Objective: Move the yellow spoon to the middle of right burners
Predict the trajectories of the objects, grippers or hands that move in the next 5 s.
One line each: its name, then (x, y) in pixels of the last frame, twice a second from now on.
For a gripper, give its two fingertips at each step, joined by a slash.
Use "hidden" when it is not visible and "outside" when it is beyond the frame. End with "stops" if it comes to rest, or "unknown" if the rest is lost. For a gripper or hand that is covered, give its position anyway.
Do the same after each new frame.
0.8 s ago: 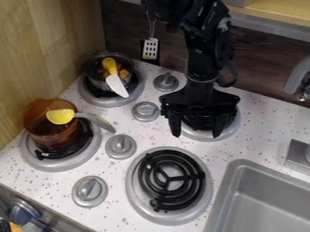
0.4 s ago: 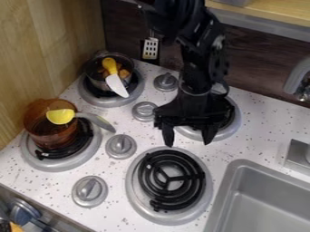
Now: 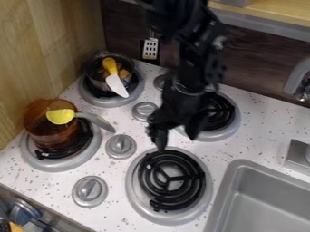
yellow and gray spoon: (80, 119) (80, 119) (80, 119) (80, 119) (80, 119) (81, 117) (80, 112) (95, 98) (132, 100) (164, 111) (179, 122)
black robot gripper: (161, 151)/(192, 140) (143, 139)/(159, 124) (124, 127)/(130, 110) (106, 134)/(112, 115) (98, 136)/(104, 118) (98, 131)/(101, 121) (97, 127)/(100, 120) (113, 116)/(118, 110) (145, 120)/(151, 114) (178, 132)/(184, 126) (194, 141)/(200, 135)

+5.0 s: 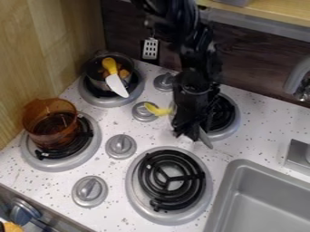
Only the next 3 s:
yellow and gray spoon: (179, 122) (184, 129) (184, 136) (180, 138) stops
black robot gripper: (194, 141)/(200, 135) (197, 146)/(203, 139) (195, 152)/(209, 141) (185, 152)/(207, 135) (174, 139)/(199, 125) (162, 128)/(191, 118) (146, 122)/(182, 124)

